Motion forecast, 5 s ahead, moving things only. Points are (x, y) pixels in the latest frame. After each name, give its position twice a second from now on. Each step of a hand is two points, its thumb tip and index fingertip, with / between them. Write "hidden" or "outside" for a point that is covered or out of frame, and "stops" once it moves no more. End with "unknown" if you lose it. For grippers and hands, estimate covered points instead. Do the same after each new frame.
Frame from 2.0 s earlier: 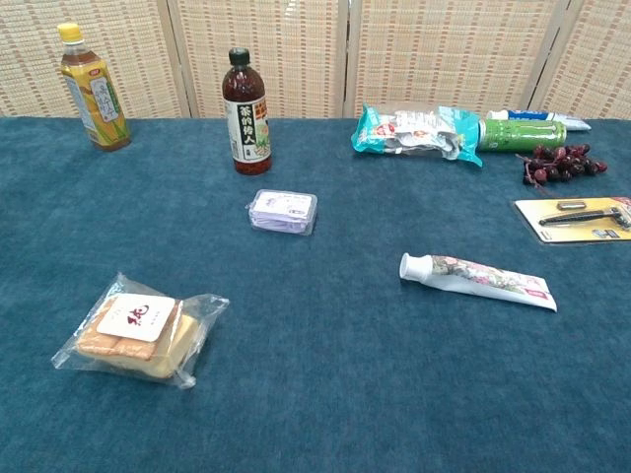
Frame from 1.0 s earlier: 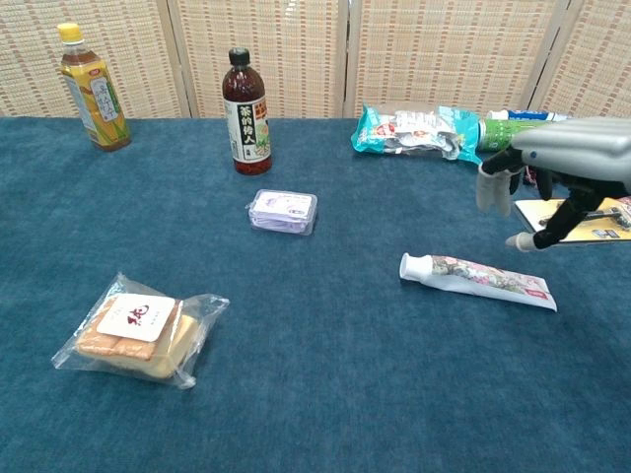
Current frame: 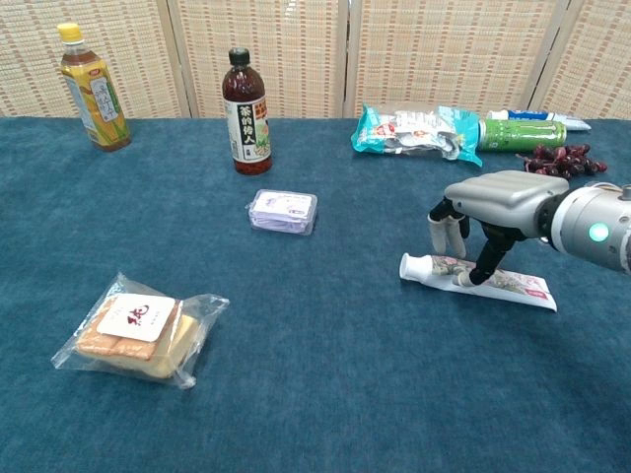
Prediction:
white floral toothpaste tube: (475, 279) (475, 279) (474, 280) (468, 264) (454, 241) (416, 232) (397, 211) (387, 226) (389, 232) (378, 223) (344, 238)
left robot hand: outside outside outside outside outside (0, 158)/(62, 101) (87, 198)/(166, 138) (120, 232)/(203, 173) (147, 245)/(230, 188) (167, 252)/(246, 198) (156, 261)/(239, 207)
right robot hand: (455, 281)/(440, 252) (450, 288)/(433, 259) (446, 288)/(434, 261) (440, 267)/(425, 241) (422, 242)/(402, 217) (385, 233)/(359, 204) (364, 212)/(333, 184) (352, 229)/(320, 206) (352, 238)/(319, 216) (341, 230)/(314, 207) (310, 244)/(282, 221)

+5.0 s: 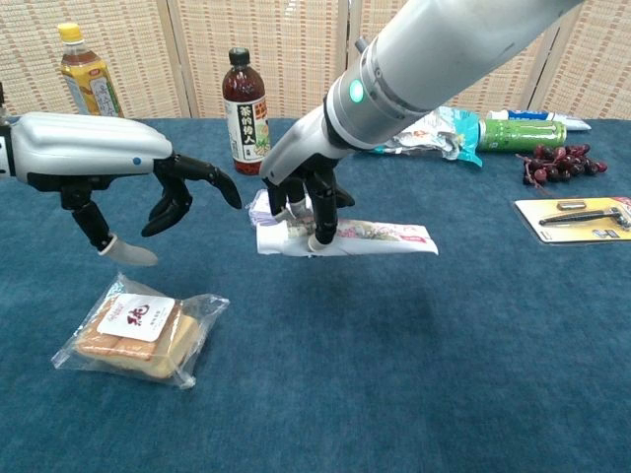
white floral toothpaste tube: (344, 238) (326, 244) (321, 252) (325, 258) (330, 259) (329, 256) (328, 248) (325, 238) (322, 228) (320, 217) (323, 213)
left robot hand: (156, 261)/(239, 207) (148, 280)/(239, 225) (151, 286)/(247, 228) (154, 294)/(250, 233) (155, 297)/(248, 238) (156, 302)/(249, 244) (150, 310)/(244, 255) (146, 316)/(239, 262) (144, 315)/(238, 262) (146, 314)/(239, 260) (140, 316)/(231, 268)
right robot hand: (310, 244)/(282, 221) (294, 249)/(264, 224) (291, 257)/(258, 231) (295, 261)/(262, 236) (299, 261)/(266, 236) (296, 261)/(265, 237) (294, 260)/(267, 237) (290, 256)/(266, 234) (287, 249)/(265, 229) (286, 239)/(268, 221) (286, 231)/(268, 211)

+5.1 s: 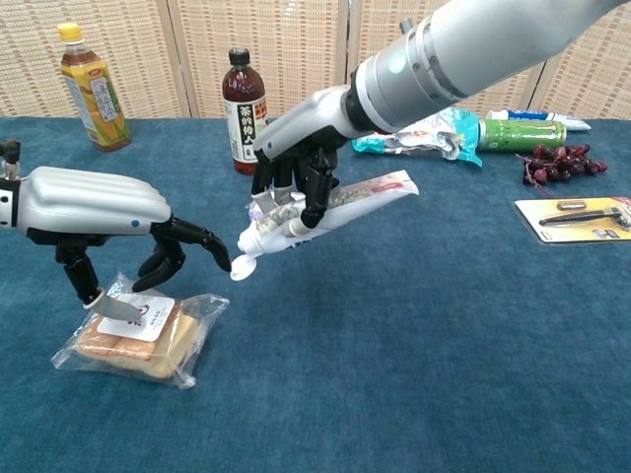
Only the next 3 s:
white floral toothpaste tube: (324, 213) (320, 200) (357, 202) (368, 240) (356, 271) stops
left robot hand: (139, 316)/(229, 270) (141, 306)/(230, 259) (102, 277)/(187, 225) (57, 255)/(138, 199) (20, 229)/(82, 171) (0, 202)/(38, 145) outside
right robot hand: (286, 230)/(268, 209) (282, 215)/(263, 194) (319, 214)/(299, 191) (354, 240)/(317, 207) (402, 240)/(344, 182) (523, 198)/(468, 118) (629, 182)/(587, 107)

